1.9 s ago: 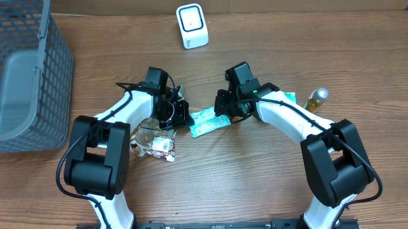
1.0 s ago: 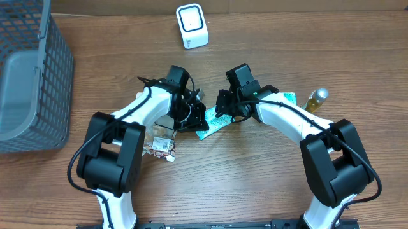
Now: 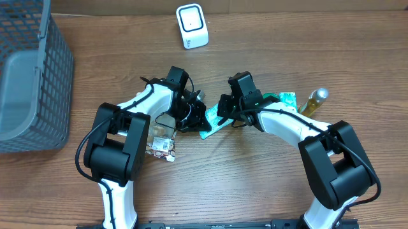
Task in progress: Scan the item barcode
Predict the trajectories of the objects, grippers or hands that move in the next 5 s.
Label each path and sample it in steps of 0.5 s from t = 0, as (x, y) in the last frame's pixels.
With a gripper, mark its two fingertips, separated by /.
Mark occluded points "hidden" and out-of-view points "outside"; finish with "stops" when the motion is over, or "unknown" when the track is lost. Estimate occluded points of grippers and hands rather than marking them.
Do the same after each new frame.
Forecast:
teal packet: (216, 121) (214, 120) (213, 119) (213, 118) (214, 118) (213, 117) (213, 115) (213, 111) (213, 112) (214, 114) (215, 117)
robot's left gripper: (210, 130)/(210, 129) (198, 112)/(198, 112) (192, 113)/(193, 113) (199, 112)/(199, 112) (201, 117)/(201, 117) (182, 116)/(182, 116) (185, 112)/(185, 112) (195, 93)/(196, 93) (206, 84)/(206, 84) (208, 97)/(208, 97) (206, 109)/(206, 109)
robot's right gripper: (221, 108)/(221, 108) (222, 108)/(222, 108) (222, 108)/(222, 108) (222, 108)/(222, 108) (222, 108)/(223, 108) (221, 108)/(224, 108) (220, 114)/(231, 114) (223, 121)/(238, 123) (225, 125)/(240, 130) (223, 121)/(234, 127) (222, 120)/(231, 125)

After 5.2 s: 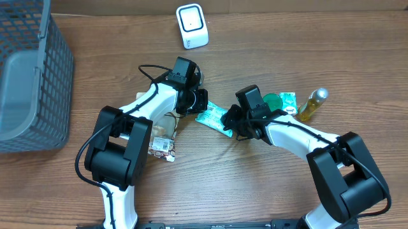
teal packet: (216, 119) (215, 119) (215, 119) (214, 118) (214, 117) (212, 118) (207, 120) (212, 120) (210, 117) (209, 115) (207, 113)
robot's left gripper: (205, 109)/(205, 109) (205, 109)/(205, 109) (205, 109)/(205, 109) (204, 108)/(204, 108) (203, 107)/(203, 107) (192, 103)/(193, 103) (128, 65)/(142, 60) (151, 84)/(167, 82) (179, 100)/(190, 98) (199, 104)/(202, 104) (201, 104)/(201, 104)
robot's right gripper: (223, 120)/(230, 124) (217, 119)/(228, 124) (220, 121)/(227, 125) (221, 121)/(225, 123) (222, 120)/(223, 120) (220, 119)/(220, 119) (216, 119)/(217, 119) (219, 119)/(220, 119) (218, 112)/(218, 111) (216, 112)/(216, 112) (214, 111)/(218, 110)

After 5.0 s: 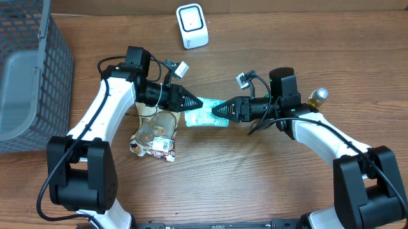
teal packet: (207, 113) (210, 111) (213, 109) (214, 108) (214, 107) (214, 105) (214, 104) (214, 103) (214, 100) (214, 97) (214, 94)
robot's left gripper: (201, 104)/(201, 104) (205, 100)/(206, 99) (206, 99)/(206, 99) (206, 99)/(206, 99) (206, 99)/(206, 99) (205, 92)/(208, 92) (207, 97)/(209, 94) (209, 99)/(210, 98) (207, 104)/(209, 103) (201, 103)/(211, 99) (144, 74)/(162, 67)
robot's right gripper: (214, 111)/(218, 110) (214, 113)/(214, 110) (218, 116)/(216, 112) (224, 108)/(223, 107) (223, 106)/(223, 106) (223, 105)/(223, 105) (223, 103)/(223, 103) (223, 101)/(223, 101) stops

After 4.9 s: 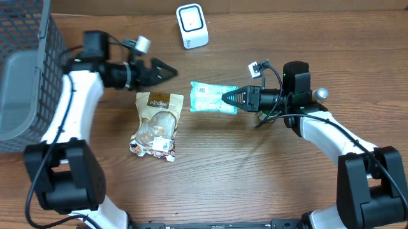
teal packet: (214, 98) (213, 77) (211, 56) (209, 38) (204, 32) (198, 26) (195, 22) (200, 27) stops
robot's left gripper: (159, 78)/(174, 71) (111, 80)/(138, 72) (107, 80)/(135, 73) stops
robot's right gripper: (224, 98)/(225, 98) (227, 100)/(228, 100) (228, 86)/(229, 86) (215, 21)/(216, 21) (203, 15)/(203, 15) (196, 17)/(196, 17) (201, 24)/(201, 24) (202, 32)/(202, 32) (199, 36)/(199, 36) stops

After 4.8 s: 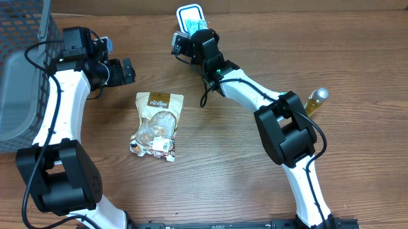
teal packet: (198, 28) (199, 27) hidden hidden hidden (229, 113) stops
robot's right gripper: (199, 36)/(199, 36) (200, 35)/(200, 35) (216, 34)/(216, 34) (226, 106)/(226, 105) (225, 109)/(239, 102) (214, 83)/(236, 77) (203, 98)/(224, 96) (200, 105)/(221, 103) (199, 104)/(221, 102) (193, 98)/(221, 96) (198, 107)/(226, 106)

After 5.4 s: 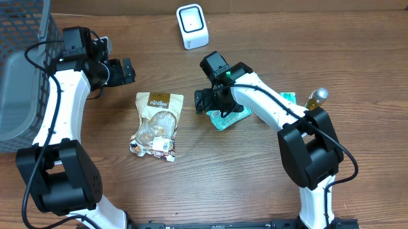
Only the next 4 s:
teal packet: (229, 113) (229, 113) (229, 113) (229, 113) (231, 114) (238, 116) stops
robot's right gripper: (199, 110)/(227, 108) (198, 107)/(226, 106) (197, 106)/(224, 104) (210, 110)/(218, 109) (210, 108)/(211, 108) (224, 122)/(224, 122) (224, 120)/(225, 120) (206, 112)/(210, 112) (195, 104)/(205, 104)

